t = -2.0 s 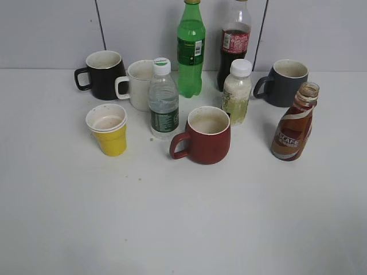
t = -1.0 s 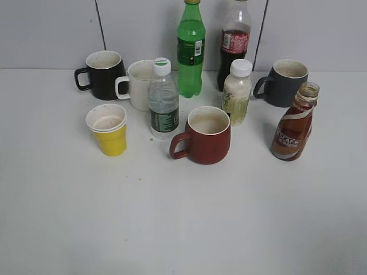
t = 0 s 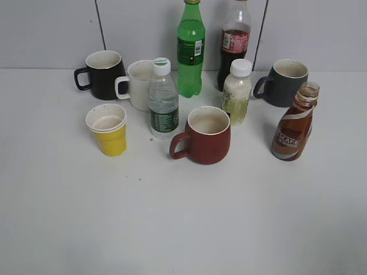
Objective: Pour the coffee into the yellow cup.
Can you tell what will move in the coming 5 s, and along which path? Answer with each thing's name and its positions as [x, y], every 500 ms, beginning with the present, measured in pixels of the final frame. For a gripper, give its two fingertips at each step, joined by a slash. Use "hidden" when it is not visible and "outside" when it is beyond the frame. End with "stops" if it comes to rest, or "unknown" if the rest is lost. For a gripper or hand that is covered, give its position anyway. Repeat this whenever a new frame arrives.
yellow paper cup: [107, 129] [107, 129] [107, 129] [107, 129] [107, 129] [107, 129] [109, 127] [110, 124] [109, 121] [106, 116] [112, 123]
robot's left gripper: outside outside outside [4, 80]/[22, 83] [52, 128]/[76, 138] [84, 135]/[103, 150] [110, 125]/[129, 141] [117, 121]/[135, 136] [117, 121]/[131, 131] [113, 112]/[126, 124] [124, 121]/[136, 134]
robot's right gripper: outside outside outside [348, 39]/outside [308, 86]/[342, 77] [300, 113]/[332, 106] [300, 113]/[332, 106] [300, 113]/[332, 105] [300, 113]/[332, 105] [289, 138]/[318, 132] [277, 135]/[304, 130]

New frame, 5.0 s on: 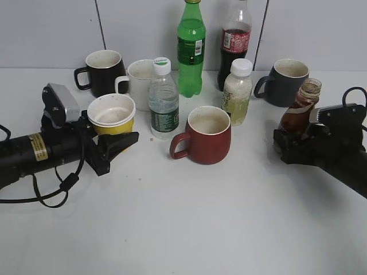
yellow paper cup: [112, 123] [128, 129] [133, 128] [153, 135] [163, 138] [170, 133] [181, 127] [182, 127] [182, 131] [183, 135] [185, 140]
brown Nescafe coffee bottle: [296, 119] [296, 116] [294, 109] [268, 75] [230, 71] [220, 70] [217, 69] [215, 72] [213, 74] stops
robot's left gripper: [124, 121]/[136, 134] [142, 129]/[153, 143] [146, 125]/[157, 139] [167, 129]/[177, 146] [179, 140]/[189, 158] [185, 131]/[195, 150] [194, 125]/[204, 145] [194, 126]/[204, 145] [193, 130]/[203, 150] [194, 134]/[204, 154] [196, 138]/[204, 160]
robot's right gripper: [277, 135]/[304, 130] [273, 128]/[295, 123] [268, 128]/[290, 120] [242, 91]/[264, 75] [206, 94]/[222, 70] [207, 87]/[218, 57] [207, 82]/[215, 51] [208, 80]/[212, 49] [210, 80]/[211, 49] [211, 78]/[210, 47] [211, 77]/[211, 47]

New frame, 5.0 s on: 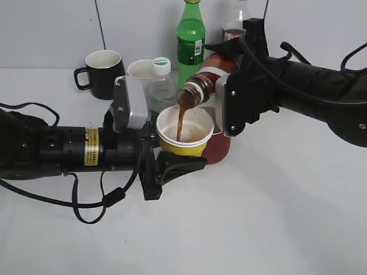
yellow paper cup: [185, 140] [186, 142] [186, 142] [186, 142] [186, 142] [186, 142] [180, 133] [135, 108] [112, 103] [106, 113] [111, 116]
brown Nescafe coffee bottle: [213, 76] [213, 77] [213, 77] [213, 78] [214, 76] [215, 71] [222, 52] [250, 46] [274, 65] [294, 99] [289, 106]
robot's left gripper: [196, 138]/[204, 160] [197, 140]/[205, 162] [198, 140]/[205, 162] [198, 141]/[205, 163] [198, 141]/[205, 163] [197, 141]/[205, 163] [193, 132]/[202, 153] [151, 95]/[161, 113] [115, 103]/[129, 113] [113, 114]/[128, 122] [118, 118]/[132, 125]
robot's right gripper: [211, 77]/[211, 47] [212, 77]/[211, 47] [212, 77]/[210, 47] [212, 76]/[210, 47] [213, 75]/[212, 45] [215, 74]/[215, 43] [212, 62]/[224, 31] [221, 49]/[247, 37] [262, 84]/[289, 80] [270, 114]/[295, 111] [269, 120]/[293, 116]

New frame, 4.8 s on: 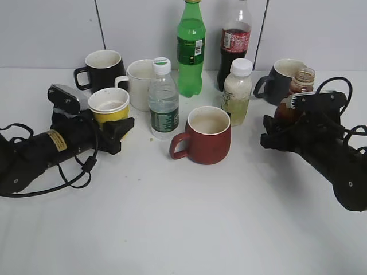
brown Nescafe coffee bottle: [290, 108] [287, 103] [281, 109] [278, 113] stops
robot's left gripper: [117, 114]/[132, 121] [116, 121]/[134, 131] [109, 129]/[131, 139] [100, 135]/[122, 146] [73, 137]/[98, 144] [24, 144]/[58, 148] outside outside stops
robot's right gripper: [269, 120]/[293, 117] [267, 119]/[291, 115] [257, 123]/[280, 118] [257, 123]/[287, 118] [262, 141]/[292, 136] [289, 151]/[323, 145] outside outside stops

